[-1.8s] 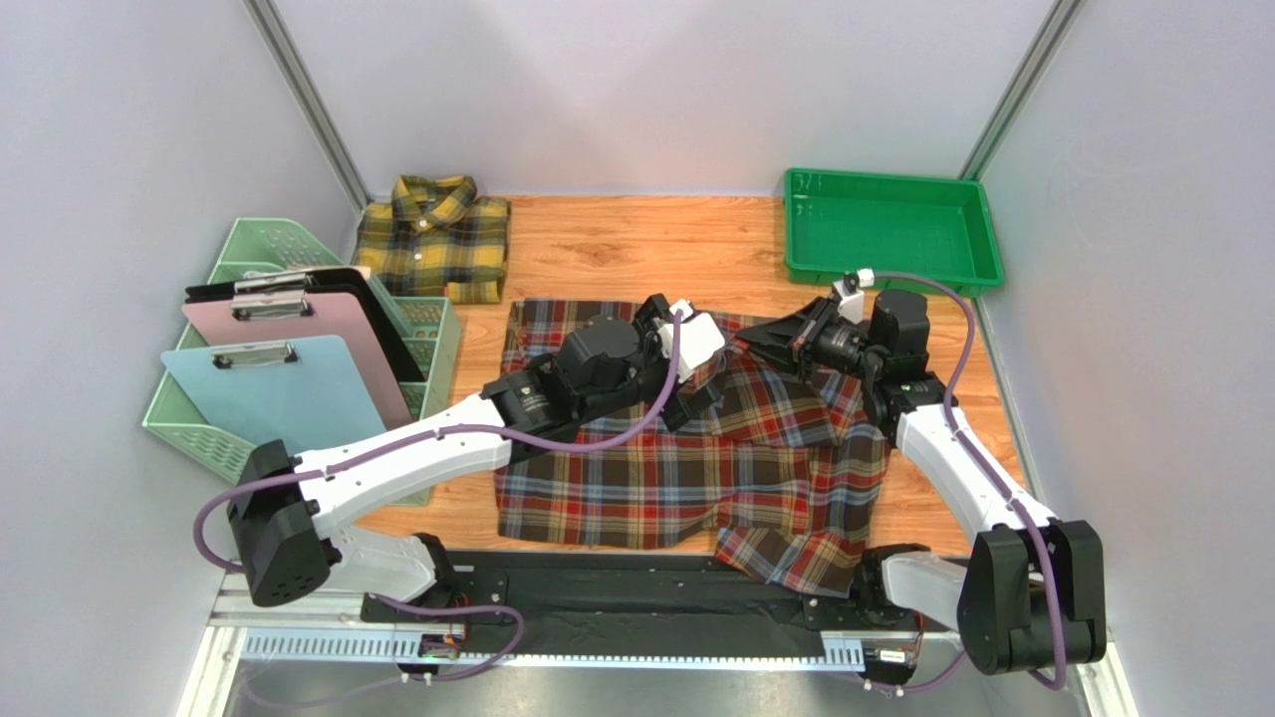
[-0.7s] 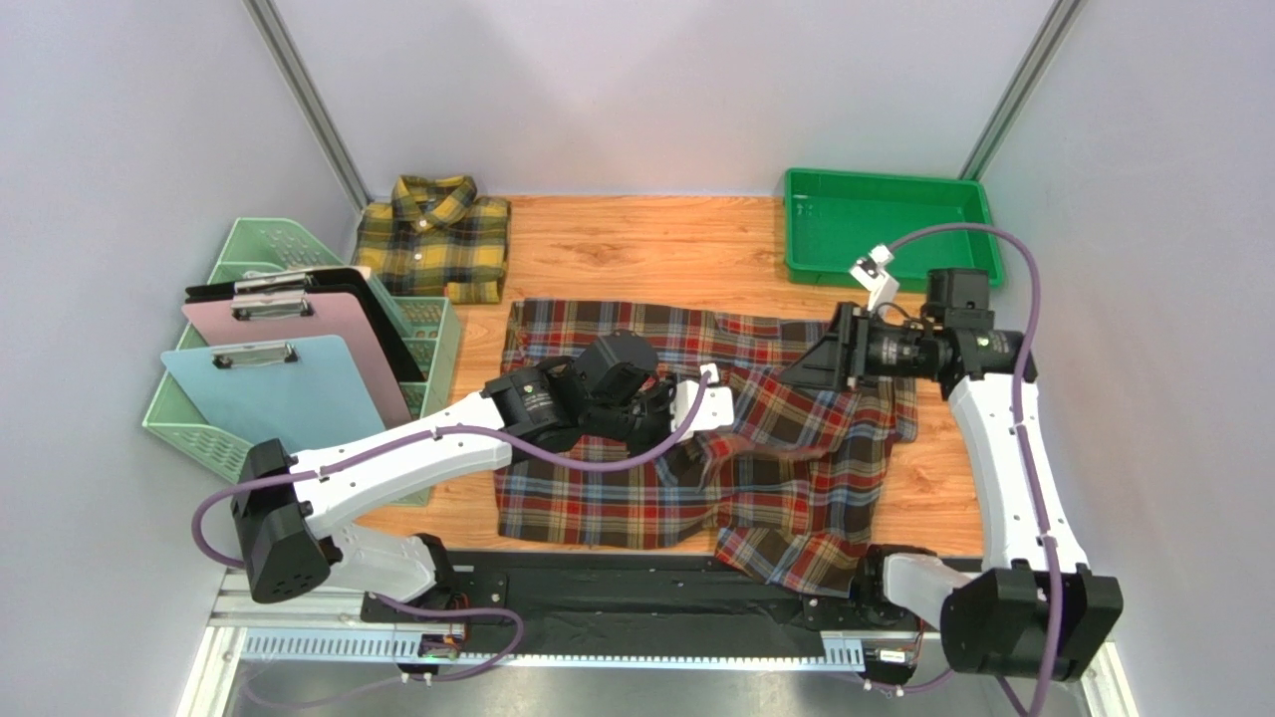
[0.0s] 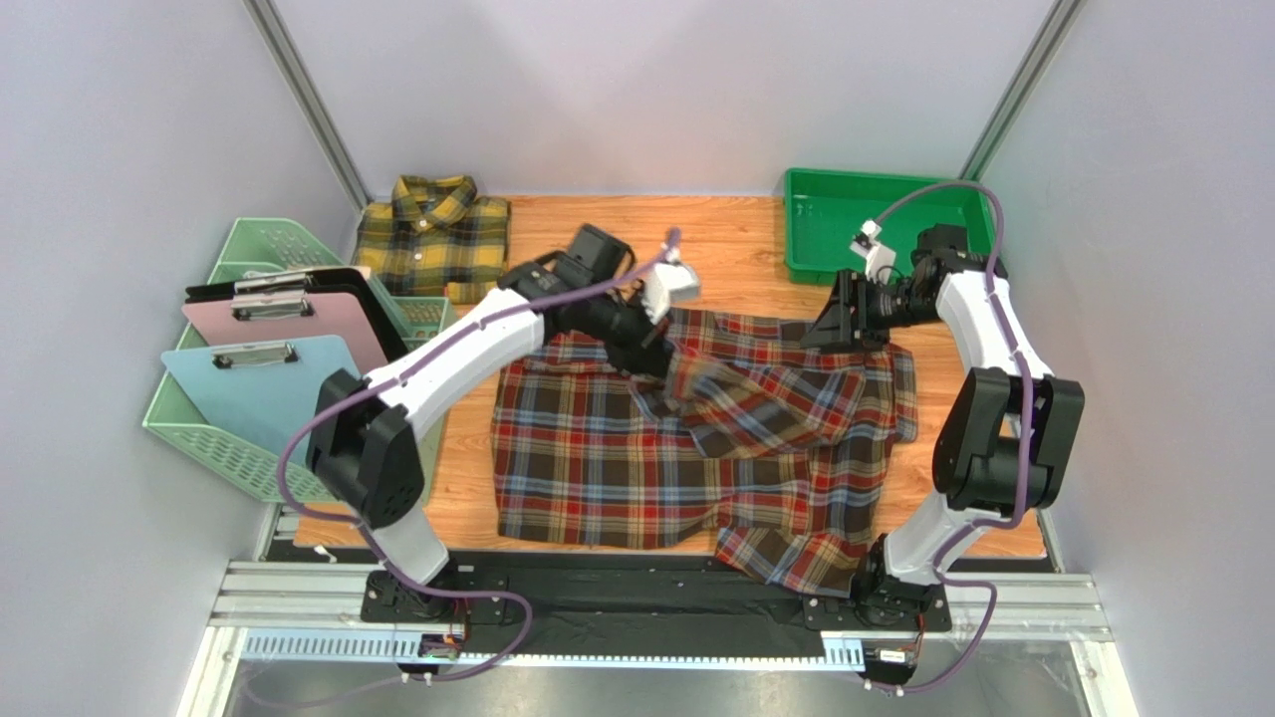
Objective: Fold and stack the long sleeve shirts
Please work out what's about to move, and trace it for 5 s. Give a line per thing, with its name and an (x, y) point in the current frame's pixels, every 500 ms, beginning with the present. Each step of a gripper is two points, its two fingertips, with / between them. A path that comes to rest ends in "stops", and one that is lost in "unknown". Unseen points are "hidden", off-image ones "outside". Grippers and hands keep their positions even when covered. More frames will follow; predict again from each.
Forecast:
red and brown plaid shirt: (703, 432) (703, 432) (703, 432) (703, 432) (703, 432) (704, 432) (705, 432) (701, 390) stops
robot's left gripper: (667, 374)/(667, 374) (588, 348)/(588, 348) (574, 378)/(580, 379) (543, 340)/(571, 354) (543, 356)/(569, 367) (537, 360)/(561, 372) (524, 400)/(540, 408) (521, 347)/(529, 351) (518, 386)/(535, 403) (510, 464)/(517, 489) (509, 454)/(515, 481)
robot's right gripper: (803, 345)/(821, 350) (818, 347)/(840, 352) (821, 347)/(842, 349) (812, 327)/(841, 325) (835, 363)/(835, 363) (852, 370)/(871, 365) (853, 412)/(868, 407) (845, 358)/(859, 352) (860, 412)/(875, 399) (865, 531)/(871, 503) (854, 532)/(853, 519)

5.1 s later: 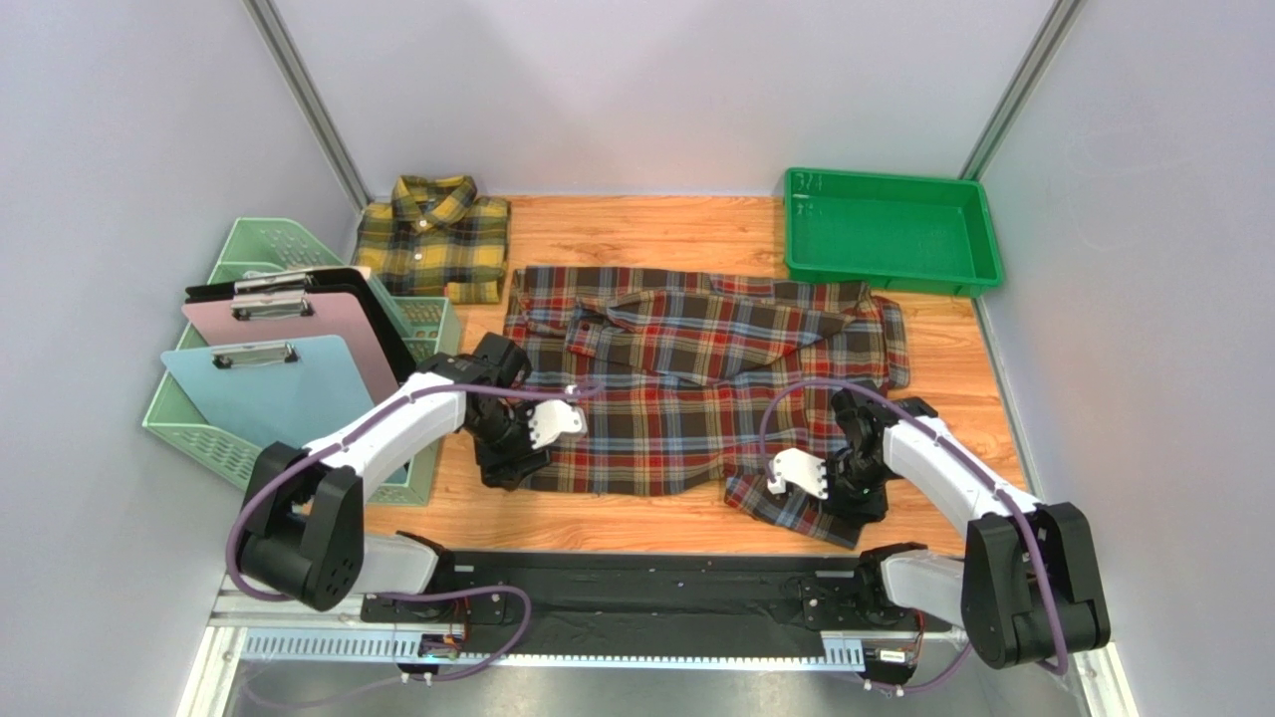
red and brown plaid shirt: (701, 390) (701, 388) (701, 388) (701, 388) (701, 386) (699, 360) stops
robot's left gripper: (510, 461)/(514, 489) (520, 474)/(517, 503) (527, 477)/(524, 501) (525, 491)/(525, 491) (515, 471)/(515, 471) (527, 371)/(527, 371) (532, 350)/(532, 350) (539, 327)/(539, 327) (536, 341)/(536, 341) (534, 342)/(534, 342) (522, 348)/(532, 364)
robot's right gripper: (853, 525)/(853, 521) (859, 504)/(859, 504) (865, 503)/(865, 503) (868, 505)/(868, 505) (880, 463)/(880, 463) (876, 357)/(876, 357) (849, 327)/(849, 327) (858, 332)/(858, 332) (857, 342)/(857, 342) (860, 339)/(861, 338) (871, 383)/(884, 377)

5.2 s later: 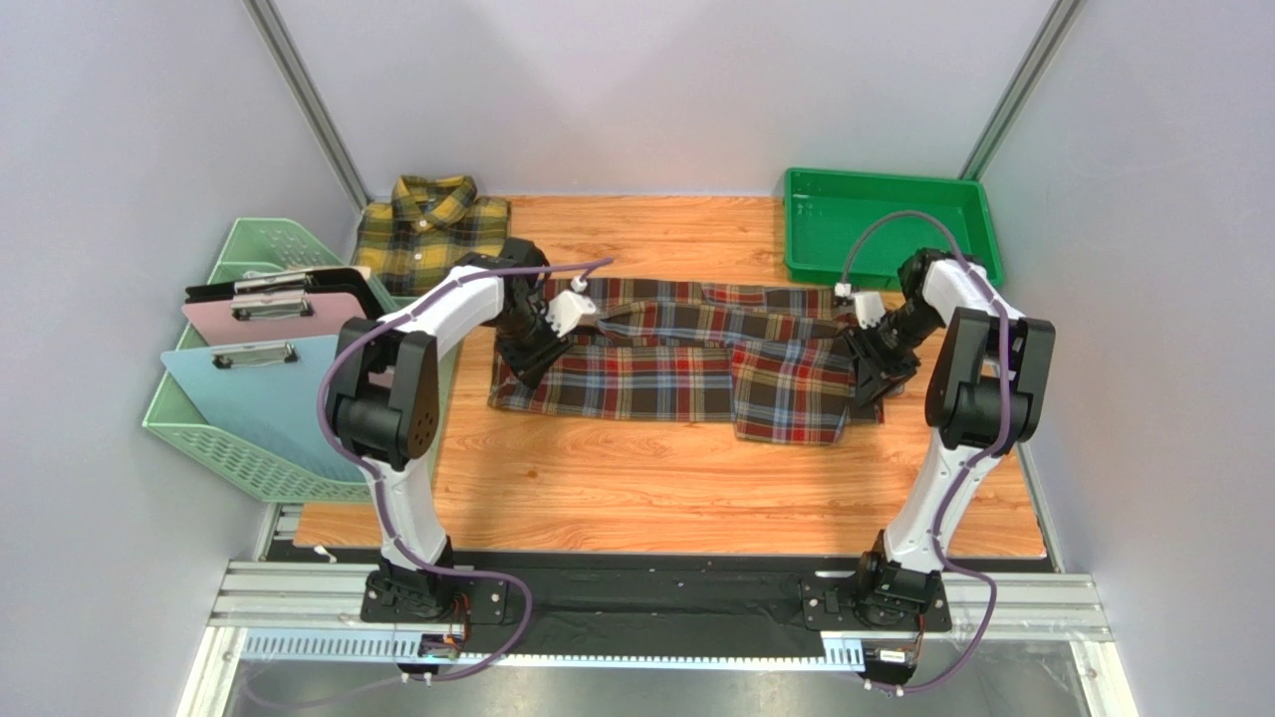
robot's left gripper: (526, 374)/(534, 387) (515, 413)/(519, 420) (528, 341)/(539, 361) (528, 364)/(538, 385) (531, 377)/(531, 377) (523, 360)/(523, 360) (524, 345)/(532, 360) (575, 381)/(583, 401) (589, 383)/(598, 402) (705, 449)/(712, 467) (733, 454)/(743, 468)
robot's right gripper: (861, 404)/(872, 401) (867, 437)/(873, 435) (860, 353)/(880, 343) (836, 368)/(855, 357) (846, 371)/(846, 371) (850, 353)/(850, 353) (845, 359)/(858, 352) (821, 433)/(842, 435) (818, 441)/(840, 450) (817, 442)/(837, 450) (823, 444)/(830, 447)

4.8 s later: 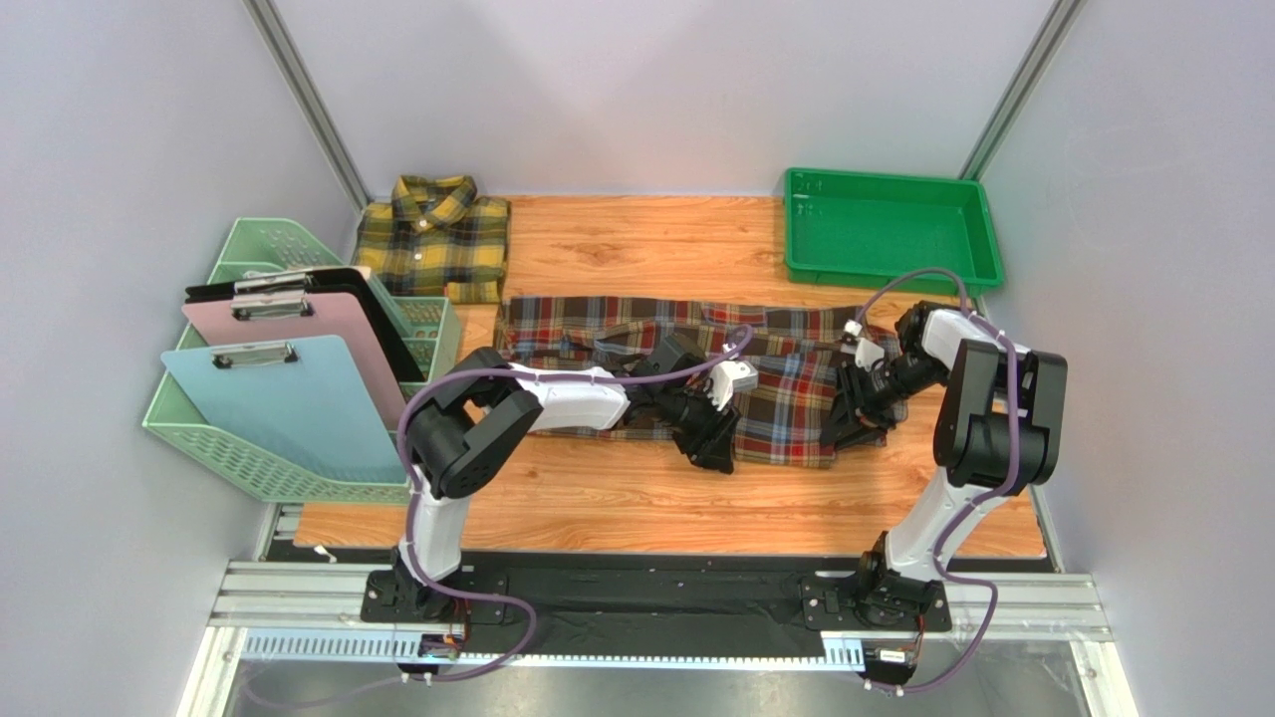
robot's left gripper: (724, 457)/(734, 471) (743, 453)/(751, 463) (751, 466)/(751, 466) (772, 445)/(772, 445) (775, 421)/(775, 421) (749, 402)/(749, 402) (774, 390)/(774, 390) (723, 366)/(732, 365) (702, 419)/(713, 420) (733, 456)/(743, 470) (748, 462)/(756, 483)
robot's right gripper: (822, 444)/(830, 447) (825, 445)/(829, 446) (827, 431)/(827, 431) (834, 400)/(834, 400) (832, 385)/(832, 385) (828, 379)/(828, 379) (830, 371)/(830, 371) (833, 379)/(846, 383) (854, 436)/(860, 437) (856, 415)/(861, 415) (858, 416)/(863, 416)

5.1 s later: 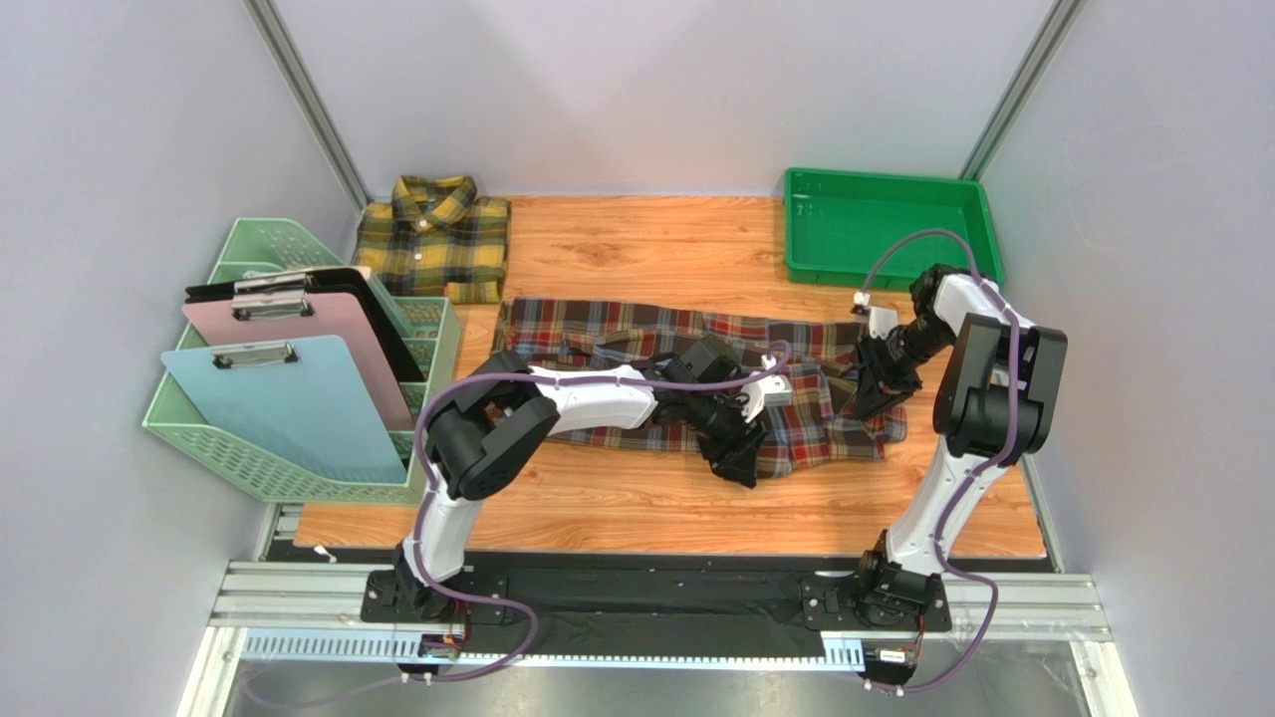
robot's left gripper: (749, 467)/(756, 485) (778, 443)/(778, 443) (744, 458)/(758, 475) (763, 462)/(769, 468) (777, 479)/(777, 479) (775, 476)/(777, 495) (772, 480)/(772, 480) (790, 357)/(790, 357) (678, 335)/(690, 347) (664, 308)/(679, 331) (643, 312)/(658, 333)
robot's right gripper: (857, 417)/(863, 417) (862, 410)/(867, 410) (859, 406)/(864, 407) (847, 423)/(853, 424) (848, 430)/(853, 431) (848, 426)/(854, 427) (849, 426)/(854, 426) (849, 424)/(855, 425) (840, 400)/(852, 401) (815, 359)/(839, 346) (798, 401)/(809, 358)

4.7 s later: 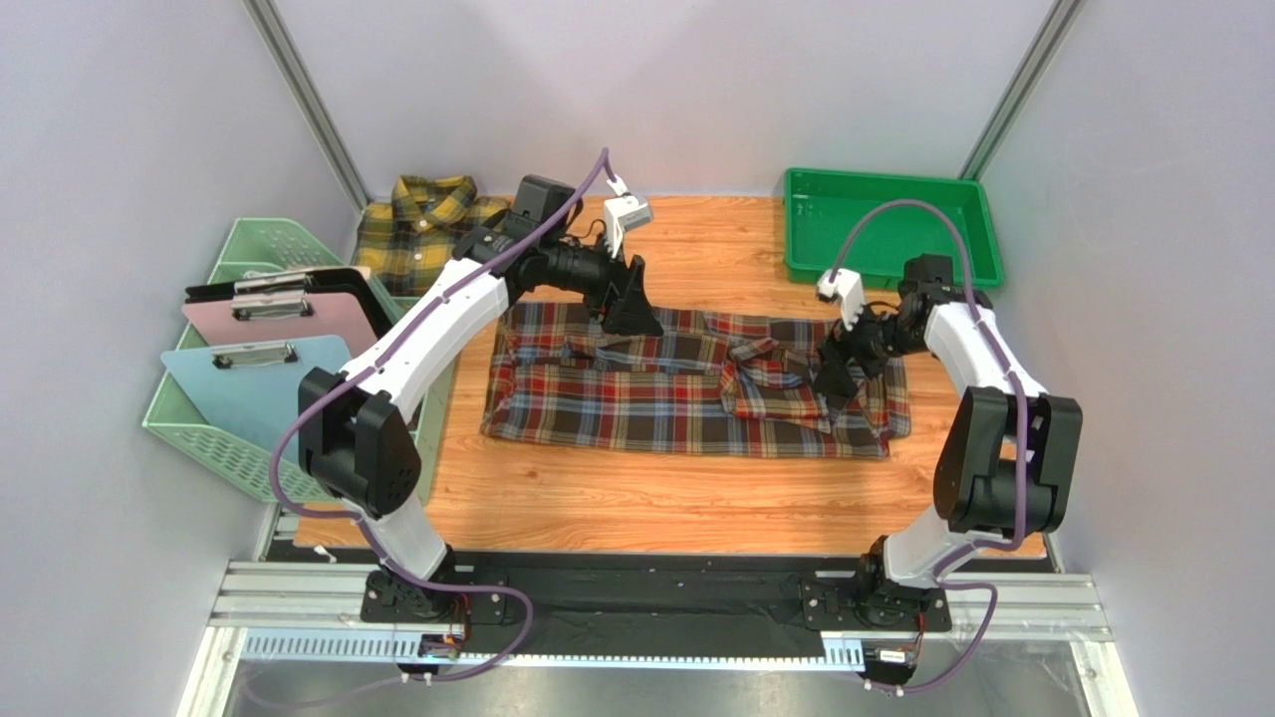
red and brown plaid shirt: (693, 382) (693, 382) (694, 380) (701, 367) (705, 358) (696, 375) stops
robot's left gripper: (649, 307)/(664, 331) (636, 309)/(652, 327) (614, 285)/(640, 309) (586, 209)/(625, 242) (558, 226)/(602, 250) (547, 252)/(590, 268) (520, 283)/(559, 289) (518, 315)/(554, 318) (533, 360)/(564, 355) (526, 350)/(557, 344) (539, 310)/(569, 332)
robot's right gripper: (814, 388)/(836, 355) (792, 392)/(799, 357) (800, 336)/(800, 336) (815, 214)/(815, 214) (835, 151)/(835, 151) (766, 285)/(766, 285) (693, 332)/(693, 332) (651, 317)/(651, 317) (622, 369)/(622, 369) (579, 354)/(590, 346) (678, 364)/(707, 347)

